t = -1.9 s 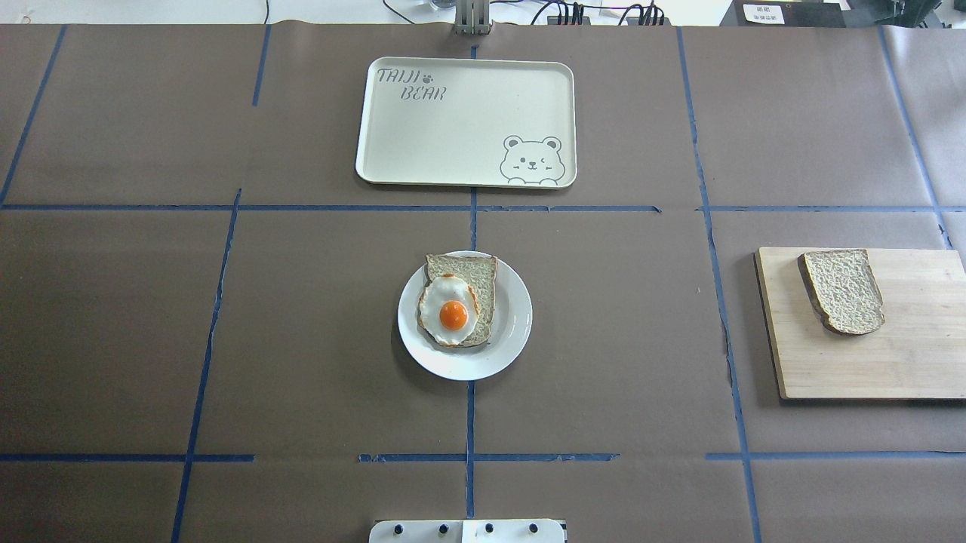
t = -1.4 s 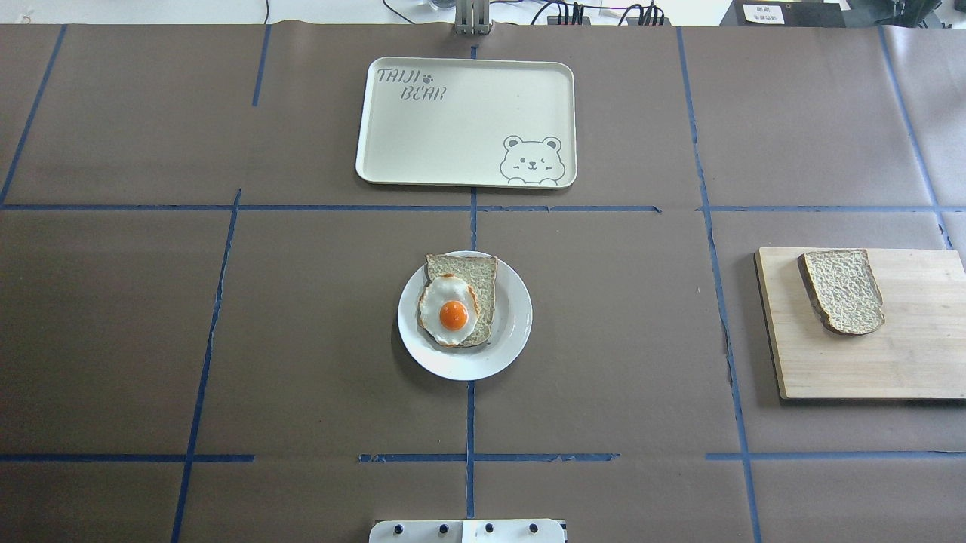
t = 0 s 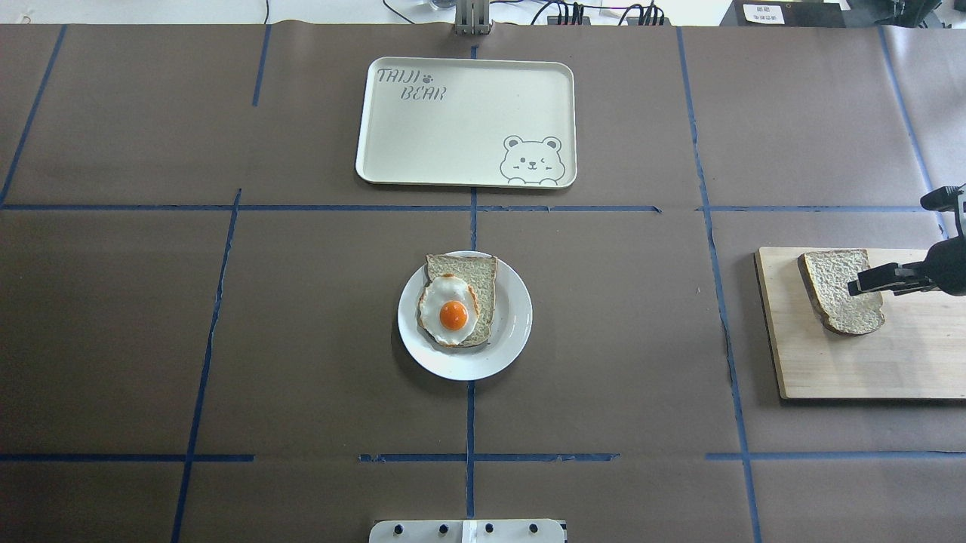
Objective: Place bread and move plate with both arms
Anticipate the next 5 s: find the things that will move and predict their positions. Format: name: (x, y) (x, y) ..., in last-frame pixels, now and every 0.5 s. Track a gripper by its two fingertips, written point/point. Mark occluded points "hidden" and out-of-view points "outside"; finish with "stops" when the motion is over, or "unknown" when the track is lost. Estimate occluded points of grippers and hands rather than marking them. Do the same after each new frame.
plain bread slice: (842, 291) (842, 291) (841, 291) (840, 291) (834, 292) (828, 293) (823, 295) (813, 289) (785, 268) (672, 229) (524, 237)
robot's right gripper: (849, 290)/(891, 290) (850, 299)/(885, 299) (852, 307)/(882, 306) (860, 308)/(870, 308) (860, 309)/(869, 308) (863, 309)/(865, 308) (860, 310)/(861, 310) (853, 302)/(854, 302) (824, 279)/(825, 280) (712, 237)/(714, 238) (560, 250)/(562, 251)

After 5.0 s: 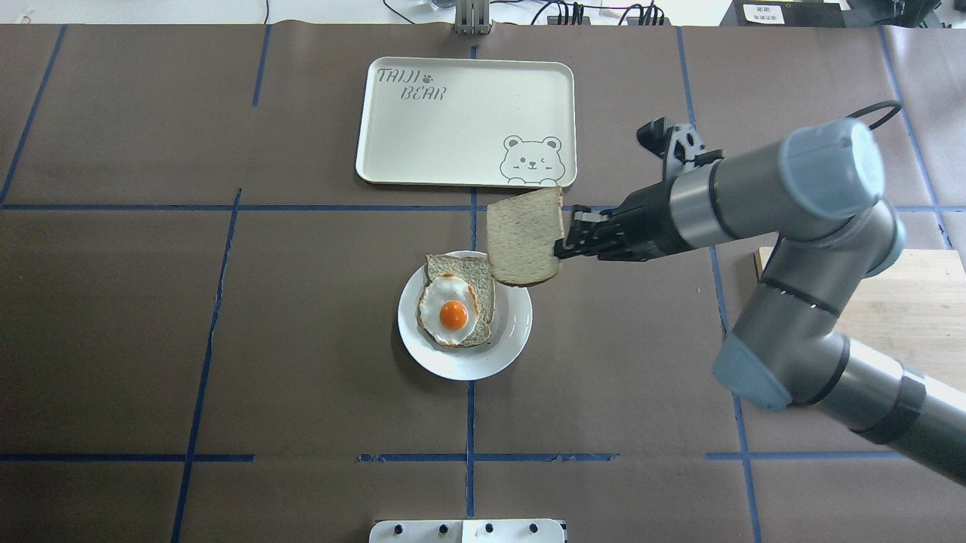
plain bread slice: (525, 237) (459, 271) (452, 290) (457, 295) stops
robot's left gripper: outside outside outside outside outside outside outside (21, 236)/(68, 237) (189, 269)/(232, 263) (330, 310)/(371, 295) (380, 316)/(414, 297)
robot's right gripper: (562, 250)/(563, 250) (479, 293)/(480, 293) (474, 310)/(476, 311) (478, 312)/(495, 317) (528, 266)/(580, 279) (694, 241)/(749, 240) (935, 263)/outside outside outside stops

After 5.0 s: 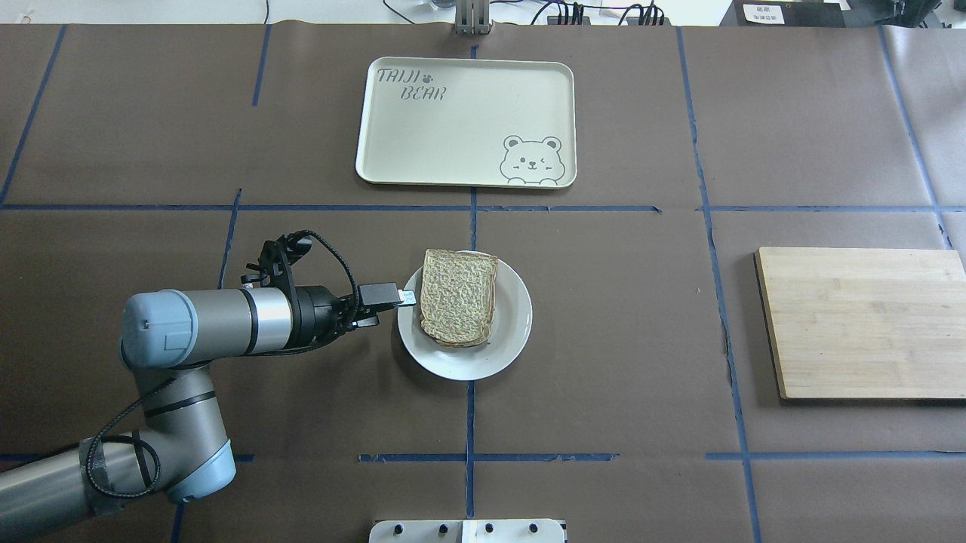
plain bread slice: (457, 296) (457, 296) (461, 296) (461, 294) (465, 290) (472, 279) (471, 230) (473, 141) (471, 94) stops
white round plate: (465, 315) (465, 315) (467, 315) (469, 312) (474, 308) (480, 301) (482, 253) (487, 164) (484, 115) (478, 108) (474, 114)
bread slice with fried egg: (457, 302) (457, 302) (460, 302) (460, 300) (464, 296) (469, 289) (470, 243) (472, 156) (468, 109) stops
robot's left gripper: (380, 316)/(414, 297) (396, 313)/(417, 300) (408, 309)/(419, 302) (412, 308)/(417, 305) (419, 311)/(423, 309) (428, 305)/(429, 304) (426, 261)/(427, 260) (434, 179)/(435, 177) (439, 123)/(440, 121) (439, 123)/(442, 118) (400, 131)/(419, 92)

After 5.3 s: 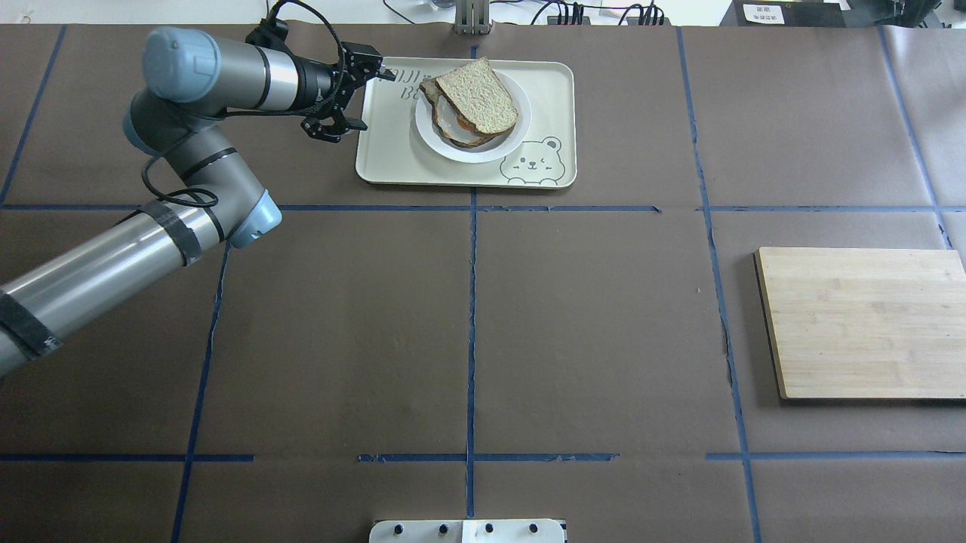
robot's left gripper: (369, 127)/(394, 82) (298, 141)/(344, 113) (168, 149)/(230, 159) outside/(20, 188) outside outside stops

